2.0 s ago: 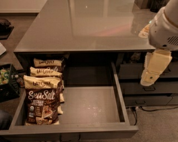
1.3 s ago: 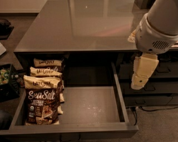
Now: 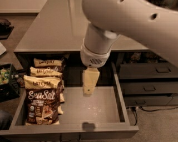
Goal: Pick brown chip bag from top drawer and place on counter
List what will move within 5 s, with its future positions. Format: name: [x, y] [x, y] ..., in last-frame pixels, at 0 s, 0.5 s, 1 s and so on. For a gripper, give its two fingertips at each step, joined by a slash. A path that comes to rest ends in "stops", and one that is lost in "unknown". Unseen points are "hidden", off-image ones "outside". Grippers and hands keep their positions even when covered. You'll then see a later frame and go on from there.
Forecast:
robot gripper: [88, 95]/[86, 52] [77, 97]/[77, 55] [65, 99]/[68, 59] [57, 101]/[60, 62] [53, 103]/[57, 66] [49, 101]/[55, 68] [46, 99]/[53, 69] [46, 96]/[51, 74] [48, 89]/[50, 85] [48, 87]/[50, 84] [49, 85]/[50, 82]

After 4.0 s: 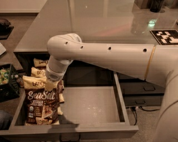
brown Sea Salt chip bag: [42, 101] [44, 100] [45, 100] [46, 99] [45, 99] [45, 99] [45, 99] [47, 101] [50, 101] stops
brown Sea Salt chip bag: [46, 92] [46, 90] [46, 89] [46, 88] [44, 87] [44, 87] [44, 87] [47, 91] stops
robot gripper: [48, 89]/[50, 85] [48, 87]/[50, 84] [49, 85]/[50, 82] [48, 84]/[49, 81] [47, 83]/[48, 80] [47, 83]/[48, 80] [47, 83]/[48, 80] [45, 91]/[49, 73] [43, 98]/[51, 65] [45, 98]/[52, 65] [47, 97]/[55, 65]

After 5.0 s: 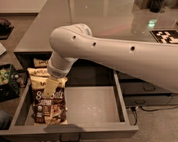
brown Sea Salt chip bag: [50, 101] [50, 101] [50, 101] [50, 101] [50, 101] [51, 101] [54, 98] [59, 92] [64, 84] [67, 78] [71, 62]
robot gripper: [47, 97]/[55, 65] [49, 97]/[56, 65] [52, 95]/[58, 70] [55, 92]/[59, 77] [58, 88]/[58, 86] [58, 88]/[59, 86] [61, 88]/[62, 85] [66, 84]/[67, 81] [71, 76]/[71, 73] [73, 69]/[74, 67] [78, 52]/[78, 49]

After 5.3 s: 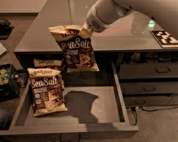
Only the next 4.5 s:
brown Sea Salt chip bag: [76, 48] [76, 43] [79, 26] [85, 14] [89, 9] [87, 12] [81, 17] [79, 19] stops
robot gripper: [82, 36]/[83, 34] [84, 30]/[84, 27] [88, 13]/[89, 10] [94, 1]/[94, 0] [96, 0]/[97, 0] [92, 0]/[93, 0] [87, 2]/[87, 0] [85, 6]/[85, 3] stops

